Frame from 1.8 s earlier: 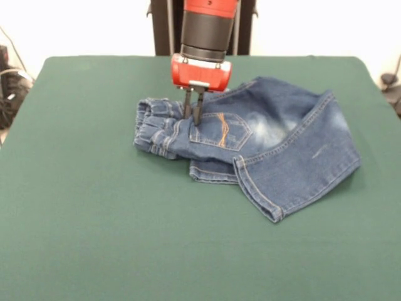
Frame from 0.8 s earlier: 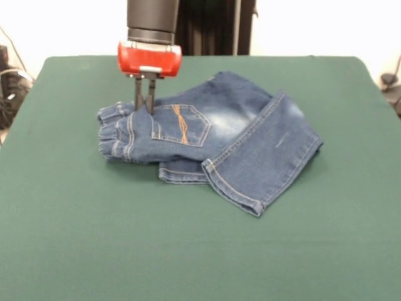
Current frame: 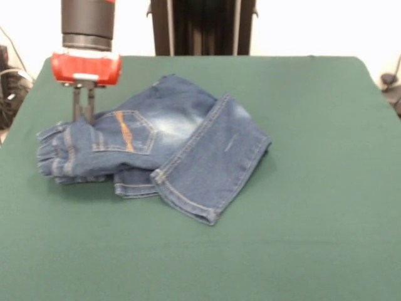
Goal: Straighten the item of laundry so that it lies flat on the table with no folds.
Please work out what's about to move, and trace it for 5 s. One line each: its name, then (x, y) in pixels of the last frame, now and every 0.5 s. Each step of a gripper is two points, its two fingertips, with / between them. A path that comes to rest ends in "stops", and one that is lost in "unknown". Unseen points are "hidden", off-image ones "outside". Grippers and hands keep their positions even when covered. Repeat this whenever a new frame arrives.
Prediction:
blue denim jeans: (163, 146) (145, 149) stops
gripper: (85, 124)/(85, 124) (74, 127)/(64, 127) (81, 130)/(54, 129) (82, 125)/(57, 121) (107, 111)/(82, 106) (123, 106)/(97, 102) (165, 102)/(138, 99) (189, 100)/(163, 97) (173, 108)/(148, 105) (167, 115)/(144, 113) (172, 111)/(148, 109)

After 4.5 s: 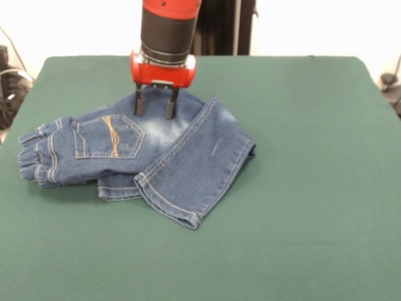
gripper: (167, 115)/(145, 113) (172, 111)/(149, 108) (175, 88)/(150, 83) (177, 82)/(152, 77) (199, 78)/(174, 74) (209, 85)/(184, 82) (206, 111)/(183, 110) (195, 110)/(172, 109) (186, 108)/(163, 106) (181, 106)/(158, 104) (174, 102)/(149, 98)

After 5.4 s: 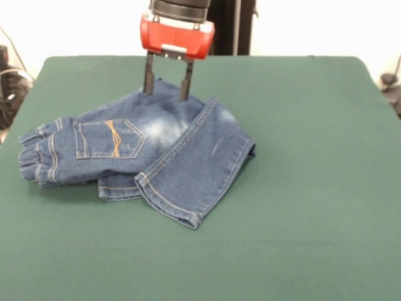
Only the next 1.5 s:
gripper: (183, 96)/(157, 91) (190, 94)/(164, 89) (177, 91)/(152, 84) (135, 97)/(113, 88)

